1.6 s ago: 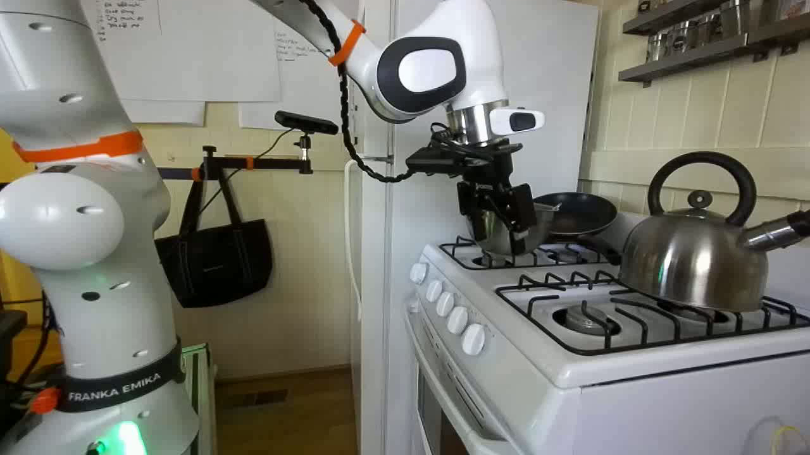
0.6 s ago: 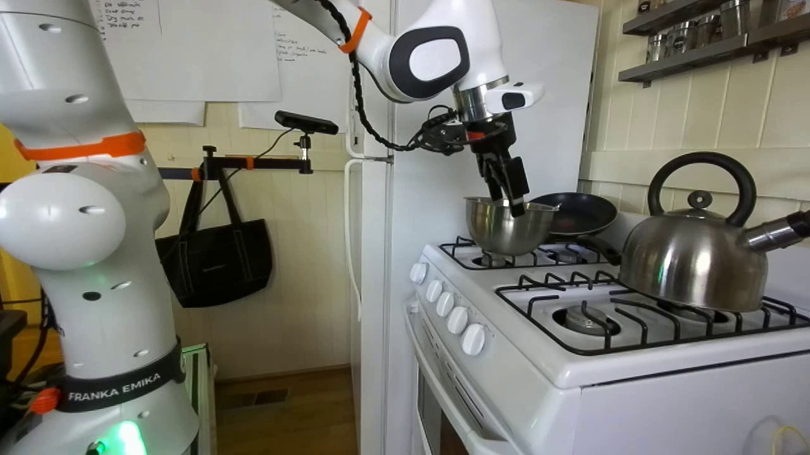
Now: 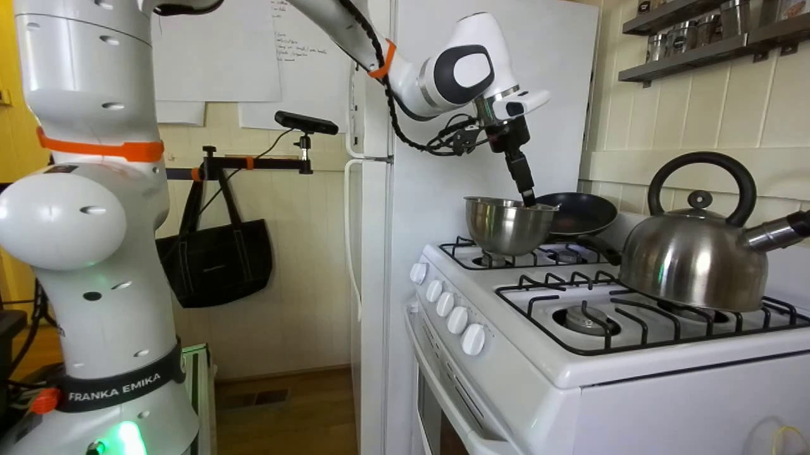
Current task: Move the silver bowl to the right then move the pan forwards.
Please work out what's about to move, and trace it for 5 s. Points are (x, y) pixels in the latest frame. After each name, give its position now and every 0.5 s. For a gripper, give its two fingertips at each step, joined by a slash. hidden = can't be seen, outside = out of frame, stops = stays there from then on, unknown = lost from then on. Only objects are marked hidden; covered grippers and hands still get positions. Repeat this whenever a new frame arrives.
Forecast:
silver bowl: (509, 226) (512, 226) (514, 226) (518, 219) (525, 210) (531, 213) (555, 220) (580, 227) (601, 235) (612, 248) (610, 257)
gripper: (533, 205)/(525, 191) (531, 229)/(528, 219) (528, 228)/(527, 225) (529, 213)/(528, 211) (526, 202)/(526, 200) (518, 207)/(520, 203) (527, 209)/(531, 205) (528, 223)/(535, 218) (550, 228)/(556, 224) (564, 251)/(569, 247) (564, 256)/(572, 250)

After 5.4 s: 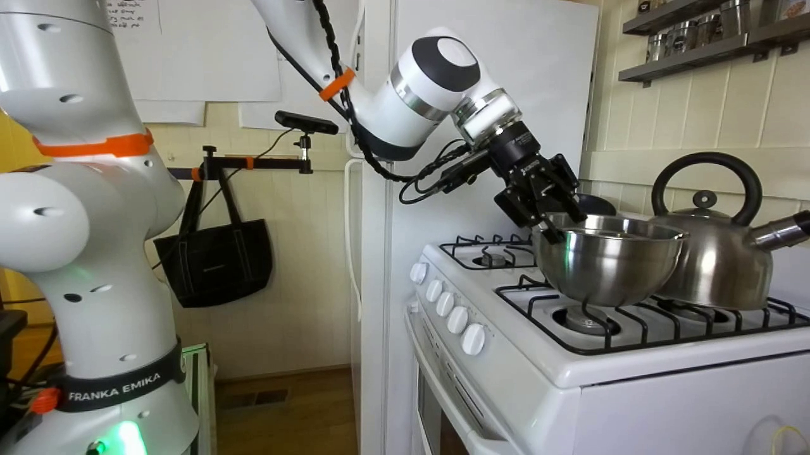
gripper: (561, 241)/(582, 222) (540, 196)/(571, 172) (525, 152)/(539, 129) (528, 160)/(530, 136) (525, 173)/(530, 149) (535, 191)/(547, 168) (546, 205)/(555, 184) (549, 211)/(556, 191) (555, 226)/(561, 205) (556, 225)/(562, 203) (561, 234)/(568, 211)

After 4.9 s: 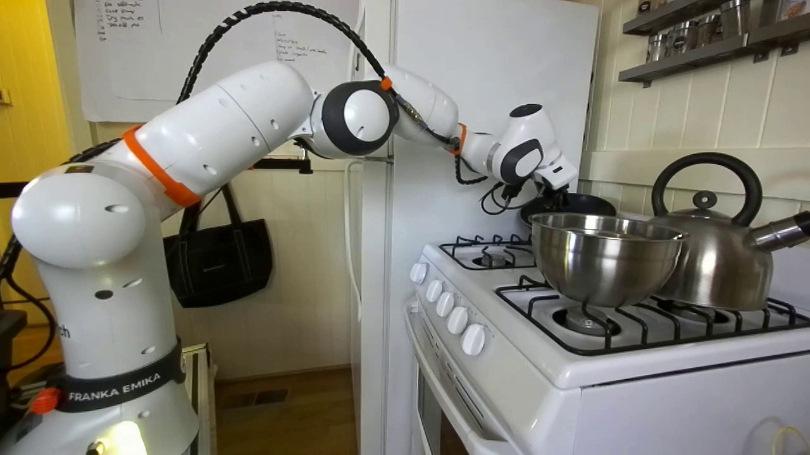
black frying pan: (572, 219) (572, 219) (572, 219) (572, 219) (575, 210) (578, 200) (581, 190) (596, 177) (617, 172) (605, 176) (582, 183)
gripper: (561, 228)/(567, 205) (562, 244)/(570, 223) (561, 250)/(567, 230) (570, 243)/(571, 236) (573, 236)/(573, 232) (581, 211)/(581, 209) (579, 199)/(579, 198) (592, 187)/(592, 185) (598, 186)/(599, 183) (572, 183)/(573, 181) (555, 191)/(556, 189)

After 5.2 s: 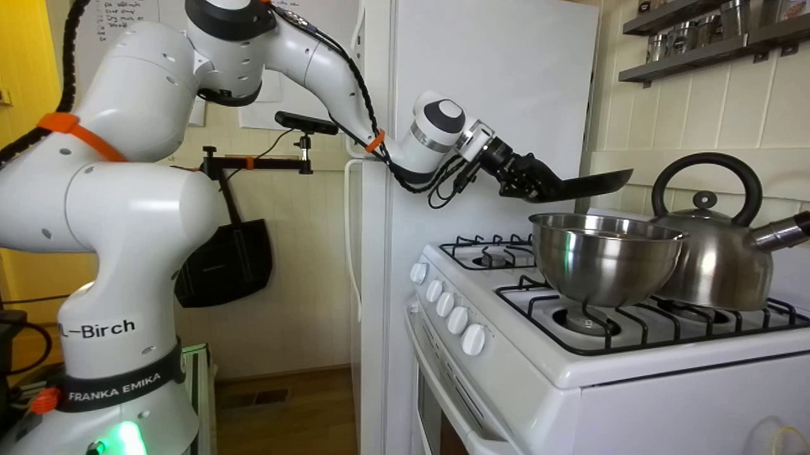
black frying pan: (572, 186) (563, 188) (553, 192) (543, 199) (532, 206) (518, 212) (499, 218) (488, 225) stops
gripper: (547, 198)/(548, 196) (538, 204)/(539, 202) (534, 206)/(535, 204) (533, 207)/(533, 205) (518, 220)/(520, 218) (483, 232)/(484, 229) (469, 237)/(470, 235) (462, 240)/(463, 238) (462, 250)/(463, 248) (468, 247)/(469, 245) (473, 246)/(474, 244)

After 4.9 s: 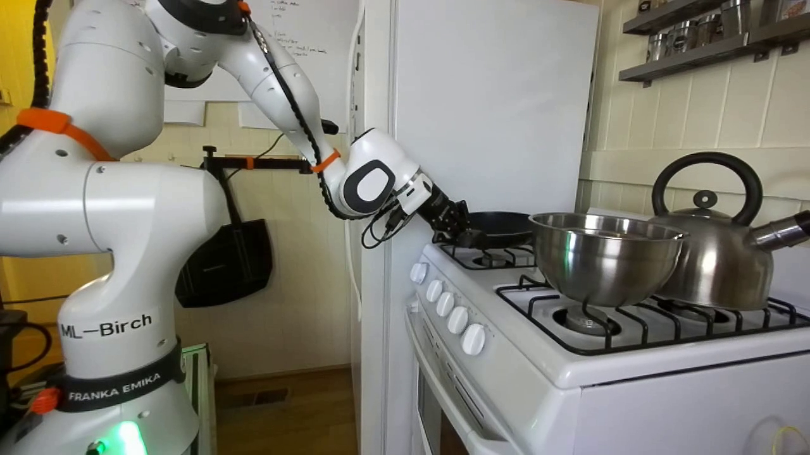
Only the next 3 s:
gripper: (473, 246)/(474, 244) (476, 247)/(481, 237) (466, 254)/(478, 229) (458, 243)/(473, 210) (473, 202)/(485, 157) (474, 198)/(487, 153) (522, 145)/(539, 81)

